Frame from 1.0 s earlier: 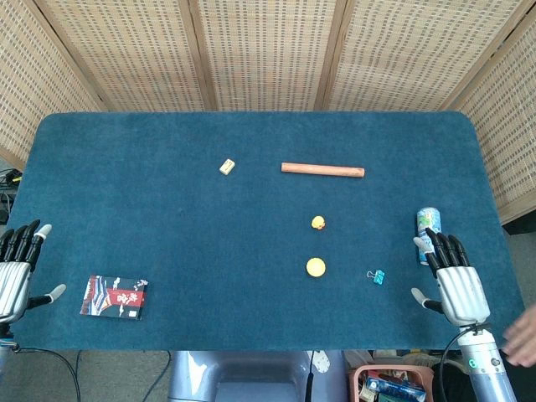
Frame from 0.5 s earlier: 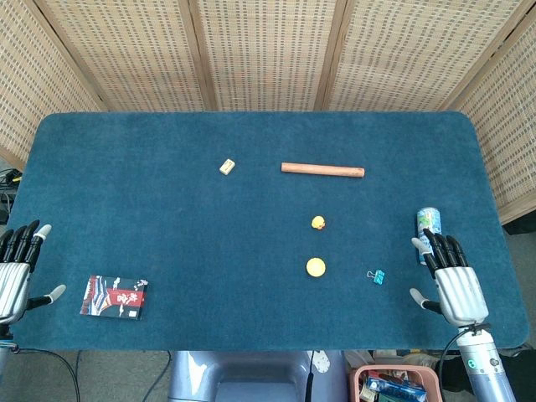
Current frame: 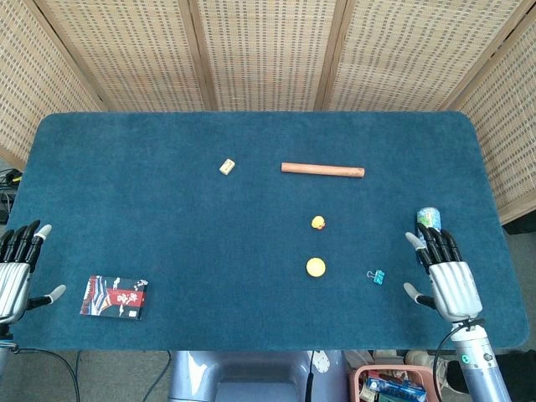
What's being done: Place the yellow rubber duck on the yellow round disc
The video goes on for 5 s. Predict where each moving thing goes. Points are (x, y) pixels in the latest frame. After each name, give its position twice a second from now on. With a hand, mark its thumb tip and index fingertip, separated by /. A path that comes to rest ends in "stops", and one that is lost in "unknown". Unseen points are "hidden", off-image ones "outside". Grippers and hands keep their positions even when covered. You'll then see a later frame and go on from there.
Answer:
yellow rubber duck: (318, 223) (318, 223) (318, 223) hidden (318, 223) (318, 223) (318, 223) (317, 225) (311, 228) (314, 239) (317, 263)
right robot hand: (405, 285)/(407, 234) (360, 250)/(353, 216) (316, 242)/(306, 215) (311, 236)/(301, 213) (318, 233)/(310, 212) (322, 232)/(315, 213) (321, 232)/(316, 214) (322, 232)/(317, 217) (316, 235)/(311, 220) (319, 245)/(314, 231) (322, 269)/(316, 254)

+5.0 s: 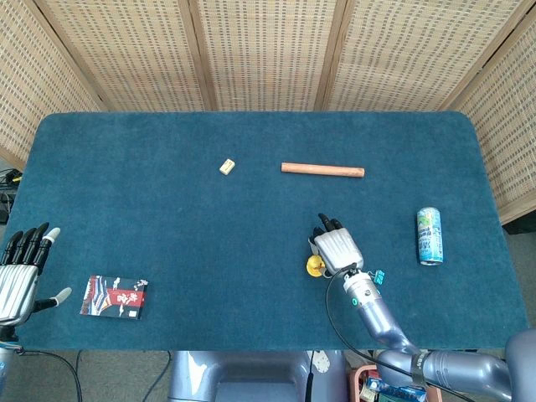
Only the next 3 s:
right robot hand: (322, 269)/(316, 254) (320, 275)/(314, 259) (319, 274)/(313, 258) (320, 273)/(311, 254) (320, 273)/(310, 253) (322, 270)/(311, 243) (326, 265)/(312, 229)

